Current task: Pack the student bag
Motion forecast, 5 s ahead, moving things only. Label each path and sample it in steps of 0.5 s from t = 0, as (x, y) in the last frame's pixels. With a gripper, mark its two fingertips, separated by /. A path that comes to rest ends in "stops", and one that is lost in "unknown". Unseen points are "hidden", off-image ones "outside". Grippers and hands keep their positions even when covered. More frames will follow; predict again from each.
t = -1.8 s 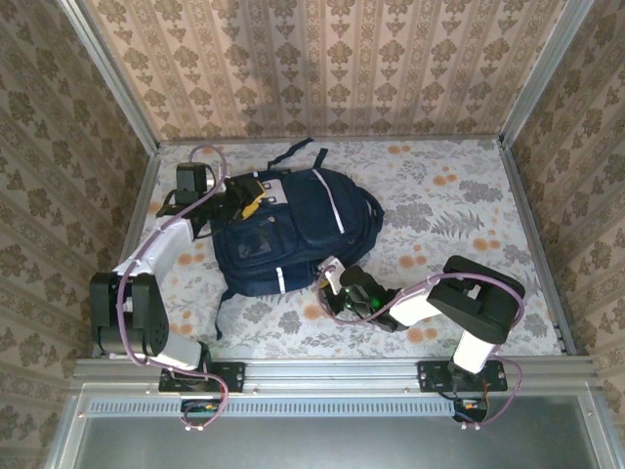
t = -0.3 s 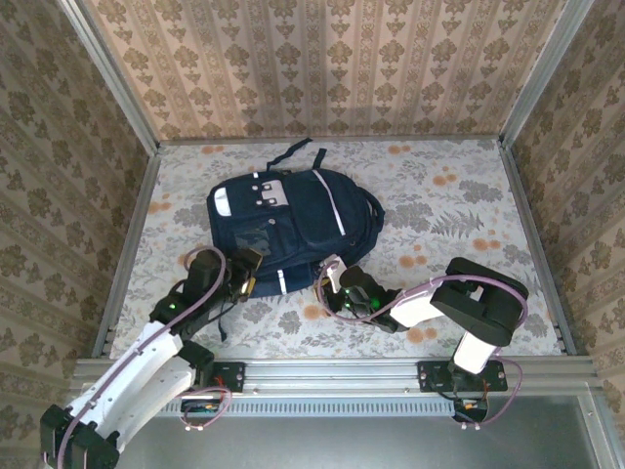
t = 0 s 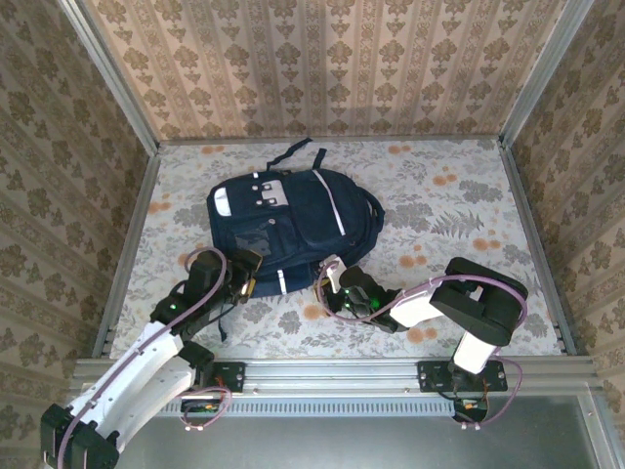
navy blue backpack: (291, 229) (292, 228) (295, 226) (295, 226) (295, 225) (311, 216) stops
left gripper: (262, 257)/(254, 280) (251, 257)/(246, 270) (244, 255)/(241, 262) (240, 252)/(238, 259) (238, 247)/(236, 252) (248, 210)/(246, 216) (261, 218)/(256, 227) (273, 239)/(266, 252) (275, 245)/(269, 256) stops
right gripper: (315, 281)/(323, 274) (312, 281)/(322, 274) (317, 280)/(323, 274) (325, 280)/(330, 275) (336, 277)/(341, 272) (324, 285)/(329, 279) (316, 287)/(324, 279) (310, 287)/(323, 275) (312, 288)/(323, 277) (316, 288)/(324, 279) (320, 288)/(325, 282)

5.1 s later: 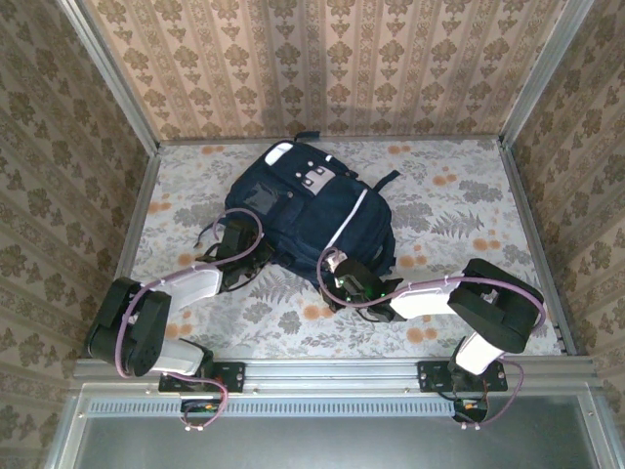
right gripper: (320, 288)/(325, 282) (326, 287)/(331, 281) (325, 286)/(330, 280) (320, 286)/(325, 280) (315, 286)/(320, 280) (313, 283)/(319, 278) (313, 279)/(318, 276) (311, 279)/(316, 275) (308, 278)/(314, 274) stops

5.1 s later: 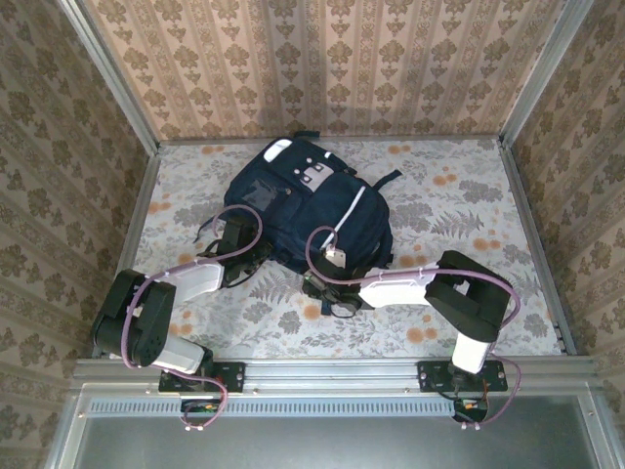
navy blue backpack: (311, 209) (311, 209) (311, 209) (310, 209) (319, 208) (329, 208) stops
left gripper: (273, 246)/(270, 251) (273, 246)/(270, 251) (272, 246)/(269, 251) (270, 242)/(267, 247) (275, 224)/(272, 230) (283, 221)/(279, 229) (285, 236)/(277, 247) (285, 241)/(278, 251) (280, 247)/(277, 253) (277, 233)/(274, 238) (275, 213)/(272, 219)
right gripper: (303, 278)/(310, 273) (300, 275)/(307, 270) (315, 277)/(320, 273) (334, 280)/(338, 276) (320, 279)/(324, 275) (299, 279)/(303, 275) (292, 279)/(298, 275) (293, 278)/(299, 275) (302, 279)/(307, 275) (310, 281)/(315, 277) (319, 283)/(324, 279)

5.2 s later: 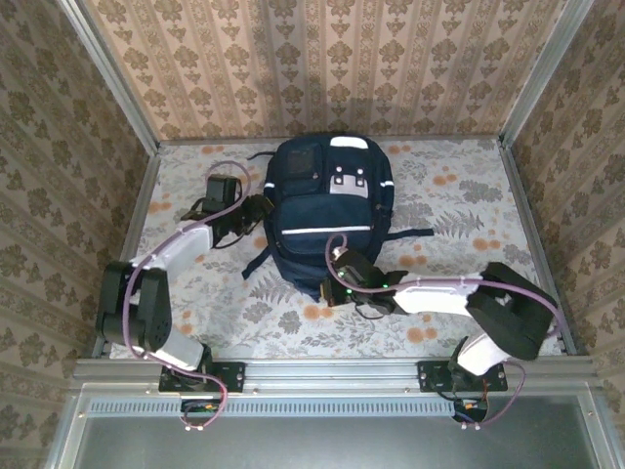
navy blue backpack: (327, 211) (321, 207) (320, 207) (319, 207) (316, 209) (314, 211) (314, 212) (314, 212) (314, 212) (314, 212) (320, 214)
left gripper: (273, 205)/(270, 211) (274, 227)/(262, 244) (272, 237)/(261, 252) (269, 243)/(263, 253) (262, 246)/(260, 251) (256, 245)/(254, 250) (270, 241)/(258, 261) (286, 257)/(274, 274) (277, 258)/(274, 263) (275, 256)/(273, 261) (297, 263)/(295, 269)
right gripper: (322, 283)/(327, 279) (291, 275)/(296, 271) (291, 275)/(296, 271) (299, 276)/(304, 272) (311, 278)/(315, 274) (337, 276)/(342, 272) (333, 277)/(343, 271) (333, 277)/(343, 271) (334, 277)/(343, 271) (355, 259)/(362, 253) (377, 247)/(395, 245)

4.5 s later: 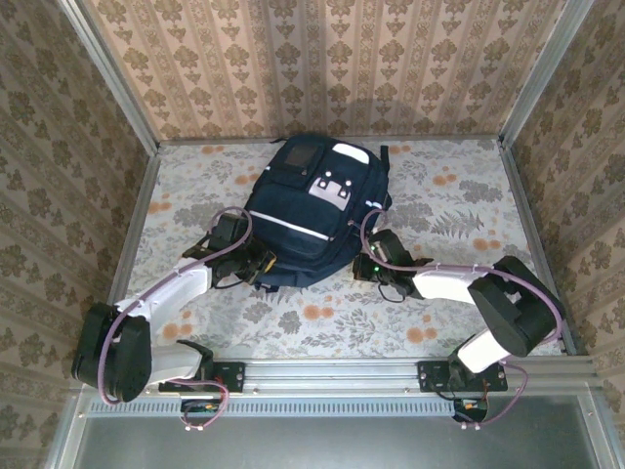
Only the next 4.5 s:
navy blue backpack: (314, 212) (320, 214) (326, 217) (328, 219) (331, 220) stops
left gripper: (275, 256)/(273, 261) (297, 263)/(295, 269) (319, 271)/(316, 277) (278, 255)/(287, 260) (237, 240)/(258, 243) (195, 225)/(229, 227) (191, 217)/(226, 218) (196, 225)/(230, 228) (195, 225)/(229, 227) (194, 222)/(228, 223)
right gripper: (355, 259)/(362, 253) (377, 247)/(395, 245) (399, 234)/(429, 237) (409, 232)/(446, 237) (419, 230)/(463, 236) (429, 228)/(481, 235) (431, 224)/(483, 229) (422, 217)/(474, 220) (416, 216)/(470, 217) (412, 218)/(465, 217)

